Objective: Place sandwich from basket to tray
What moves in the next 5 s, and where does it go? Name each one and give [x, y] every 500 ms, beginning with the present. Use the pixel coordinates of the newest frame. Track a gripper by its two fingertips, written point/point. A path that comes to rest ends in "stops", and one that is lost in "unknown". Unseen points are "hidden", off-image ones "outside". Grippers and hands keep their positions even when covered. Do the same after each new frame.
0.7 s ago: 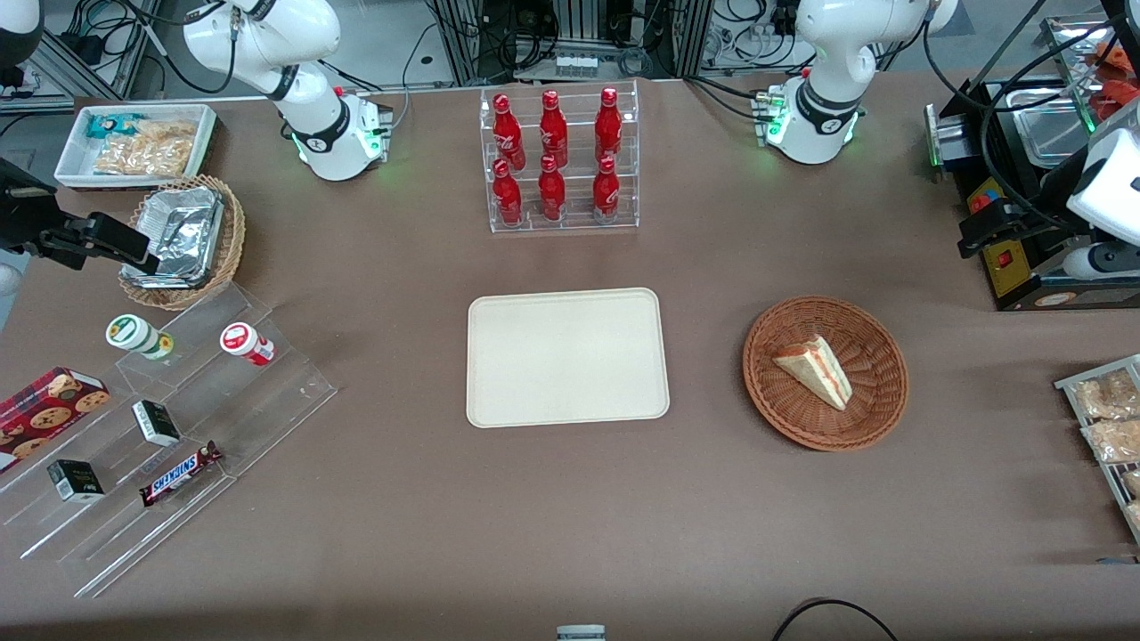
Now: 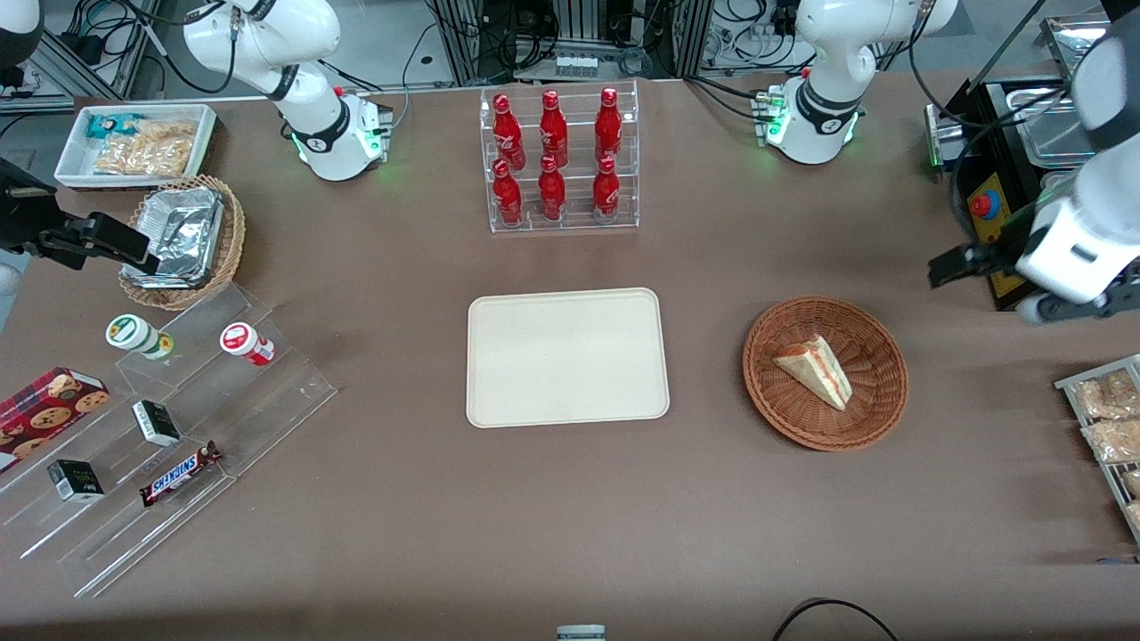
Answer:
triangular sandwich: [816, 370] [816, 370] [816, 370] [816, 370] [816, 370] [816, 370] [816, 350] [715, 355] [609, 361] [590, 363] [577, 365]
gripper: [935, 281]/[1000, 269] [853, 331]/[901, 305] [821, 348]/[853, 314] [805, 361]/[836, 328] [795, 372]/[823, 341] [803, 365]/[814, 353] [808, 331]/[815, 325] [684, 313]/[693, 310] [597, 320]/[607, 319] [568, 325]/[578, 326] [562, 338]/[572, 339]

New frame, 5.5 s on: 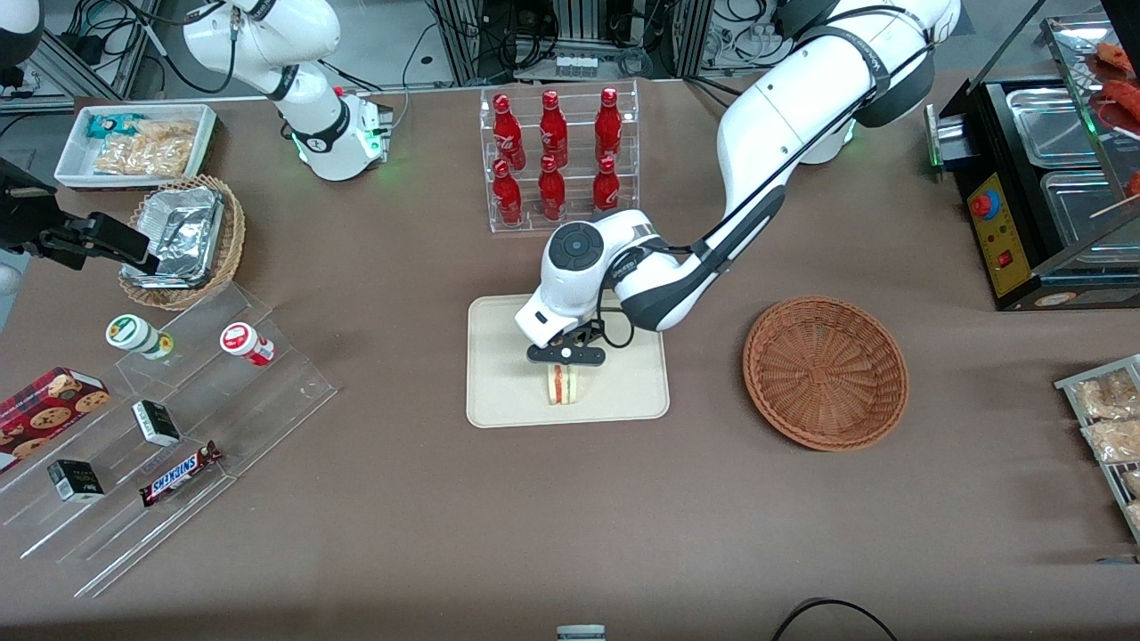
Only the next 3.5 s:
gripper: [556, 345]/[569, 345] [537, 350]/[584, 349] [628, 361]/[682, 339] [744, 331]/[800, 300] [870, 299]/[935, 279] [935, 288]/[1002, 277] [943, 273]/[1015, 267] [956, 238]/[1030, 234]

